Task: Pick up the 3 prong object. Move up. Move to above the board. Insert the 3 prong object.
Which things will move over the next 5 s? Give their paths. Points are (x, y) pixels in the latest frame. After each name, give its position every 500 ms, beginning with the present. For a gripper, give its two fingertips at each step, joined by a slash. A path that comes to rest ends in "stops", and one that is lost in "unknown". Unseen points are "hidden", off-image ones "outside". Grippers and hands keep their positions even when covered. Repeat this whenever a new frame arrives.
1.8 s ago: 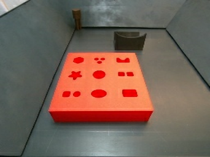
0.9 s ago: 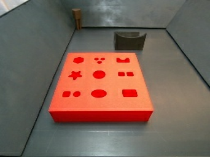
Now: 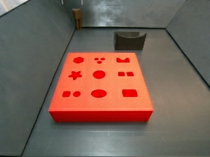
brown three-prong peg: (77, 19) (77, 19) (77, 19) (77, 19) (78, 19) (80, 19) (81, 18) (82, 16) (82, 9) (83, 1) (84, 0)
gripper: (82, 4)/(65, 4) (82, 7)/(66, 7) (87, 8)/(71, 8) (88, 12)/(72, 12) (88, 15)/(72, 14) (84, 15)/(77, 15) (85, 16)/(78, 15) (85, 11)/(78, 11) (85, 3)/(78, 3) outside outside

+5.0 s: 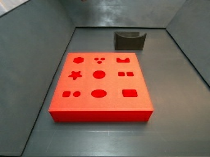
brown three-prong peg: (84, 0) hidden hidden hidden hidden (97, 0) (100, 0) (101, 2) (100, 5) (101, 20) (102, 35)
gripper: outside outside outside outside outside outside outside outside outside (113, 16)/(99, 15) (112, 33)/(99, 32)

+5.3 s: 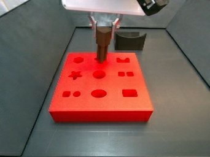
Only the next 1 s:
brown three-prong peg: (103, 44) (103, 47) (103, 50)

